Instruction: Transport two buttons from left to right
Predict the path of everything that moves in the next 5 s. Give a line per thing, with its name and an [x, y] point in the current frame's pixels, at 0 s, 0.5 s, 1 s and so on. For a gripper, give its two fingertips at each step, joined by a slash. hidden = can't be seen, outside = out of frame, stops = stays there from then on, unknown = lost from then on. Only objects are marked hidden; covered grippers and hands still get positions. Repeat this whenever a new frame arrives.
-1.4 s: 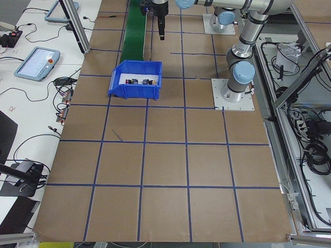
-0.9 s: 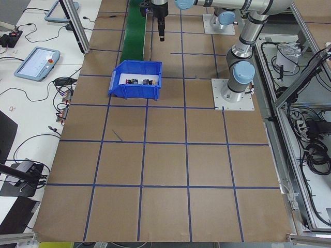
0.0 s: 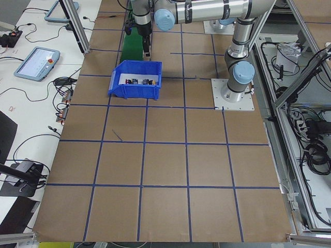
yellow-capped push button: [149, 82] [149, 82] [149, 82] [149, 82] [149, 82] [149, 82] [146, 80] [142, 71] [139, 61] [135, 50] [134, 51]
robot's left gripper: [149, 56]/[149, 46] [140, 72]/[141, 62] [141, 81]/[142, 70] [143, 84]/[144, 74] [144, 86]/[145, 76] [144, 87]/[145, 79] [141, 84]/[142, 79] [135, 74]/[136, 70] [133, 59]/[133, 54] [129, 51]/[129, 47] [127, 54]/[127, 50]

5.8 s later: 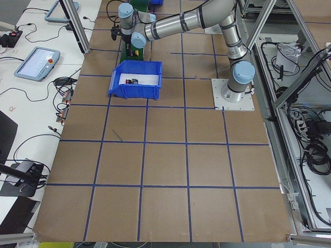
yellow-capped push button: [133, 53] [133, 52] [133, 50] [133, 49] [133, 48] [133, 46] [133, 45] [134, 43] [134, 42] hidden hidden
robot's left gripper: [129, 56]/[129, 48] [134, 47]/[134, 38] [141, 42]/[141, 31] [153, 43]/[152, 33] [156, 41]/[156, 31] [156, 42]/[157, 32] [156, 43]/[156, 33] [156, 45]/[155, 35] [139, 49]/[141, 38] [128, 63]/[129, 52] [128, 77]/[129, 66]

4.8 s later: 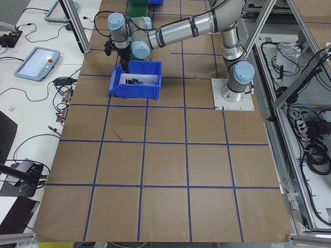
yellow-capped push button: hidden hidden [134, 37] [134, 36] hidden hidden hidden hidden hidden [136, 9] hidden
red-capped push button: [132, 82] [132, 82] [132, 82] [131, 81] [132, 74] [133, 63] [134, 52] [133, 48] [131, 51] [130, 53] [130, 54]
robot's left gripper: [128, 73]/[129, 62] [131, 82]/[132, 71] [133, 87]/[134, 77] [133, 87]/[134, 79] [132, 80]/[132, 76] [136, 65]/[136, 62] [137, 53]/[137, 49] [135, 50]/[135, 46] [132, 55]/[132, 52] [131, 58]/[131, 54] [131, 57]/[132, 48]
robot's right gripper: outside outside [147, 5]/outside [137, 18]/[139, 10] [136, 27]/[138, 20] [138, 34]/[139, 28] [138, 37]/[139, 30] [137, 33]/[137, 30] [135, 23]/[135, 21] outside outside

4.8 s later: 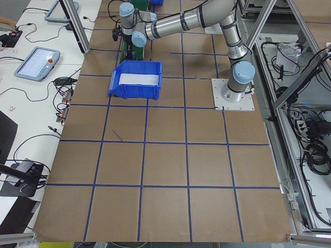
red-capped push button: [130, 55] [130, 53] [130, 52] [130, 51] [131, 49] [131, 48] [131, 47] [131, 45] [131, 44] [131, 42] [132, 41]
robot's left gripper: [130, 58]/[130, 52] [140, 53]/[140, 43] [158, 45]/[157, 35] [161, 42]/[161, 32] [159, 42]/[158, 32] [160, 39]/[159, 29] [161, 38]/[161, 29] [160, 41]/[159, 32] [158, 42]/[158, 33] [155, 43]/[154, 34] [154, 44]/[153, 35]

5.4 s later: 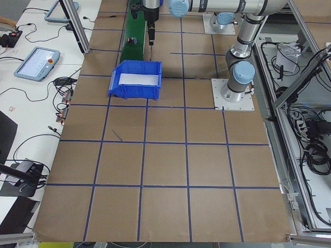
robot's left gripper: [151, 46]/[150, 36] [156, 37]/[156, 27] [159, 44]/[159, 33] [158, 47]/[158, 36] [158, 47]/[158, 37] [157, 48]/[157, 38] [158, 53]/[156, 43] [154, 54]/[153, 43] [151, 56]/[150, 46] stops
robot's right gripper: [148, 0]/outside [142, 12]/[143, 4] [137, 24]/[138, 17] [135, 33]/[138, 26] [134, 36]/[137, 29] [135, 38]/[137, 31] [136, 37]/[138, 34] [138, 18]/[138, 16] outside outside outside

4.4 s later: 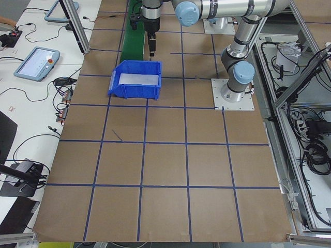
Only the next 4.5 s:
robot's left gripper: [152, 57]/[151, 46] [153, 57]/[152, 47] [155, 56]/[153, 45] [155, 51]/[154, 40] [158, 50]/[157, 40] [160, 49]/[159, 38] [160, 43]/[161, 33] [160, 44]/[160, 33] [157, 46]/[158, 36] [154, 46]/[155, 36]

